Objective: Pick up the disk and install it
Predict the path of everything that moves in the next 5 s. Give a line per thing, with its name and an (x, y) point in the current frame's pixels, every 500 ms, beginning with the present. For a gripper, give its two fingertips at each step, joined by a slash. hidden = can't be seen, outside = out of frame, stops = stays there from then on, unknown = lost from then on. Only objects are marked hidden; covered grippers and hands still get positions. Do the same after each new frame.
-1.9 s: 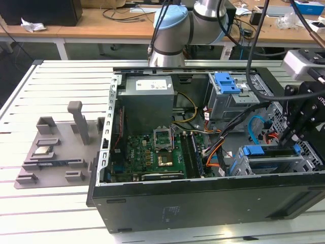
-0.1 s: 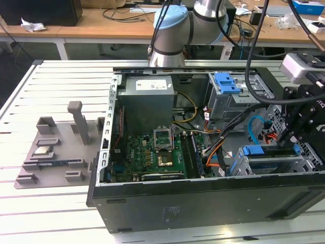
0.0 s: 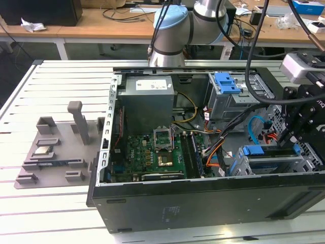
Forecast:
black two-finger gripper: (279, 147)/(278, 142) (279, 147)/(278, 142) (279, 147)/(278, 142) (279, 146)/(277, 142) (279, 147)/(277, 142) (279, 147)/(277, 143) (279, 148)/(277, 143) (278, 148)/(277, 144) (278, 149)/(276, 144) (279, 149)/(277, 144) (283, 141)/(281, 136)

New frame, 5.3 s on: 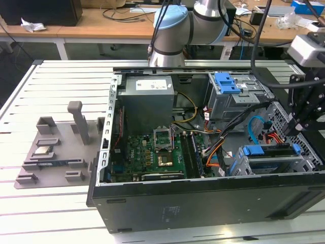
blue SATA cable: (257, 128) (257, 128) (257, 128) (257, 128) (257, 128) (257, 128) (257, 128) (259, 130) (260, 132) stops
black two-finger gripper: (285, 136)/(284, 132) (288, 133)/(286, 129) (289, 135)/(286, 128) (286, 133)/(281, 124) (279, 130)/(273, 119) (267, 130)/(262, 121) (264, 131)/(261, 124) (265, 135)/(262, 129) (266, 139)/(263, 133) (267, 142)/(264, 136) (268, 144)/(265, 138)

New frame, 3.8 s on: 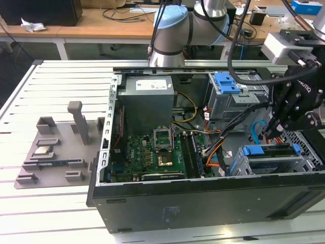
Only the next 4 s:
black two-finger gripper: (266, 138)/(263, 132) (267, 141)/(264, 134) (267, 143)/(265, 137) (268, 146)/(266, 140) (269, 149)/(267, 143) (272, 143)/(270, 138) (275, 138)/(273, 132) (279, 132)/(276, 127) (282, 127)/(279, 121)

